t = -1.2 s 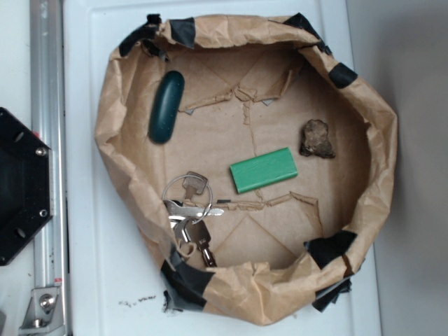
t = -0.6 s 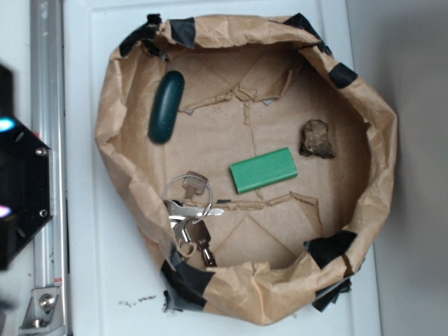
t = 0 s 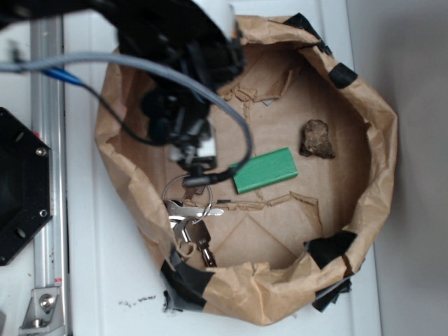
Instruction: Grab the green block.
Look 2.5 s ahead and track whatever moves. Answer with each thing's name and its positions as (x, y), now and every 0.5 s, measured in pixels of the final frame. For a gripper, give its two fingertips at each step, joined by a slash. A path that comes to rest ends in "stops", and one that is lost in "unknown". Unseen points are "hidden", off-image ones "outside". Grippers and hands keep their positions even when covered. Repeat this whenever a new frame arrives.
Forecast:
green block: (264, 171) (264, 171) (264, 172) (266, 182) (251, 186) (234, 188)
robot gripper: (195, 144)/(186, 87) (256, 176)/(246, 124) (268, 185)/(259, 144) (276, 199)/(271, 163) (259, 205)/(255, 167) (240, 207)/(237, 168)

